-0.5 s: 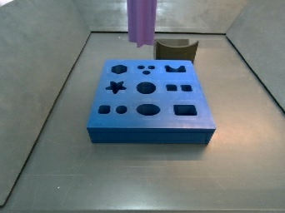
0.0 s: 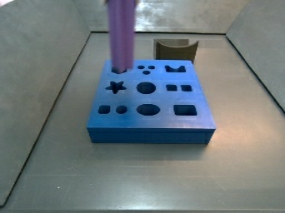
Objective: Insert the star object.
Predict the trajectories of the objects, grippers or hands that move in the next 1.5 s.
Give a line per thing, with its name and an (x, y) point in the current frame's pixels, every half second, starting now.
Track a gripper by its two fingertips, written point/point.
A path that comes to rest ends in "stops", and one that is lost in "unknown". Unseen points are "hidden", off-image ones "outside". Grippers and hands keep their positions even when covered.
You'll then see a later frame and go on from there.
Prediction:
purple star peg: (122, 28) (104, 49) (114, 52) (112, 52)
robot gripper: (106, 6)/(137, 6) (87, 36)/(118, 33) (99, 39)/(128, 37) (96, 39)/(125, 37)

